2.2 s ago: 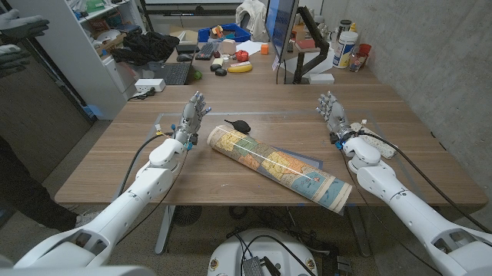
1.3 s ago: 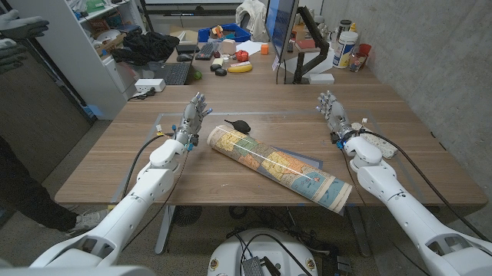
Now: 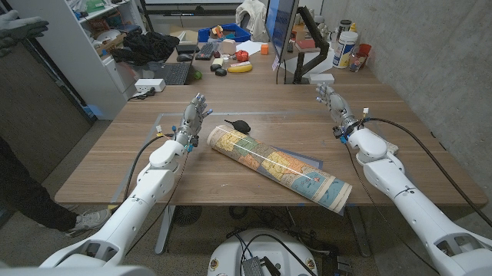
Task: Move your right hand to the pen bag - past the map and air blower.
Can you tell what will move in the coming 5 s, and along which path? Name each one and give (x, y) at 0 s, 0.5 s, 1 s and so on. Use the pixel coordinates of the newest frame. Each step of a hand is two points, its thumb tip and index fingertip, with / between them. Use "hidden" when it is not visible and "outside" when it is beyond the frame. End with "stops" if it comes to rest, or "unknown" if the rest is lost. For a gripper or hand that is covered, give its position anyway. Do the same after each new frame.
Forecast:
right robot hand: (317, 99)/(318, 84) (318, 94)/(318, 80) (320, 90)/(318, 77) (322, 86)/(318, 74) (323, 84)/(319, 73) (325, 82)/(320, 71) (326, 80)/(322, 71) (327, 78)/(323, 71) (327, 78)/(325, 72) (328, 78)/(327, 73) (329, 79)/(329, 74)

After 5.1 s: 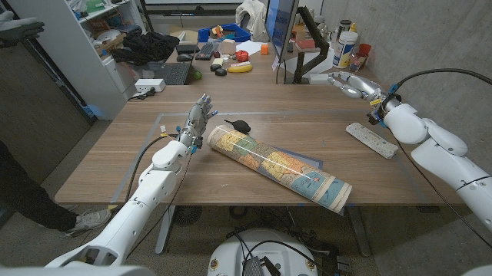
right robot hand: (329, 79)/(329, 74) (332, 80)/(332, 76) (336, 81)/(337, 76) (339, 82)/(340, 76) (342, 82)/(343, 78) (345, 84)/(346, 80) (348, 86)/(349, 82) (350, 90)/(352, 85) (352, 94)/(355, 89) (352, 96)/(355, 92) (352, 99)/(355, 94)
gloved human hand on the left: outside outside outside outside outside outside outside (1, 55)/(5, 57) (2, 57)/(7, 59) (3, 60)/(10, 62) (4, 63)/(11, 65)

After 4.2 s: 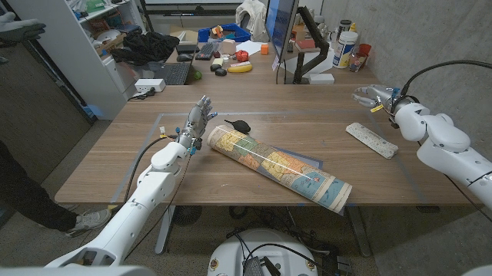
right robot hand: (352, 95)/(355, 90) (352, 97)/(355, 93) (352, 100)/(355, 95) (352, 102)/(355, 97) (353, 104)/(355, 100) (353, 105)/(355, 102) (353, 107)/(355, 104) (353, 109)/(355, 105) stops
gloved human hand on the left: (2, 58)/(8, 61) (3, 61)/(10, 64) (5, 64)/(12, 66) (6, 67)/(14, 69) (8, 70)/(15, 72) (10, 73)/(17, 75) (12, 75)/(19, 78) (13, 77)/(21, 80) (15, 79)/(23, 82) (17, 81)/(24, 83) (18, 82)/(26, 84)

